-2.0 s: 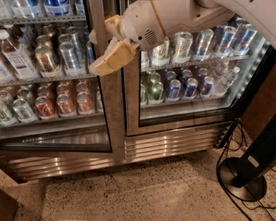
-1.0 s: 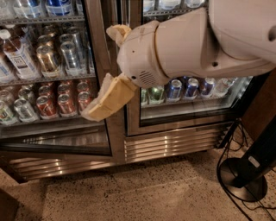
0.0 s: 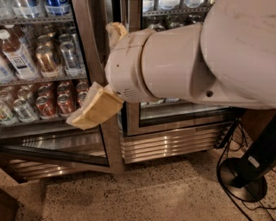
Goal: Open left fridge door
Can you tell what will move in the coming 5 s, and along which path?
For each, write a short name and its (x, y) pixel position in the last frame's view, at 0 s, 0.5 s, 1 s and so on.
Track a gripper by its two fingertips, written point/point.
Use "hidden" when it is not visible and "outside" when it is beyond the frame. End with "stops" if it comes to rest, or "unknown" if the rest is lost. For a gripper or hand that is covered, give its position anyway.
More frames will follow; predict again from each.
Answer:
steel-framed glass fridge door: (57, 86) (55, 89) (53, 94) (52, 96) (51, 98) (50, 99) (49, 100) (48, 101) (48, 102) (48, 102) (50, 98)
robot gripper: (68, 121)/(108, 27) (67, 123)/(115, 21) (67, 123)/(116, 18) (67, 123)/(116, 18) (67, 123)/(116, 18) (67, 123)/(116, 18) (67, 123)/(116, 18) (67, 118)/(111, 24) (68, 114)/(106, 31) (68, 112)/(104, 33) (68, 115)/(108, 27)

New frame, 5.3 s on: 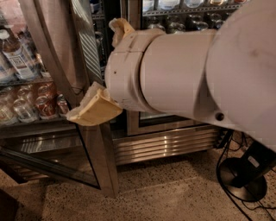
steel-framed glass fridge door: (52, 96) (49, 101) (44, 108) (37, 123) (33, 132) (32, 133) (31, 134) (31, 135) hidden hidden hidden
robot gripper: (67, 117)/(111, 24) (67, 121)/(115, 19) stops

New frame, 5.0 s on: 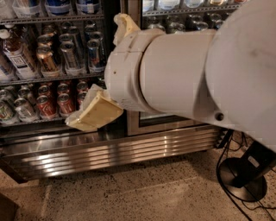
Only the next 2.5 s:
robot gripper: (66, 122)/(116, 17) (104, 131)/(158, 21) (142, 140)/(200, 26) (197, 150)/(252, 33) outside outside

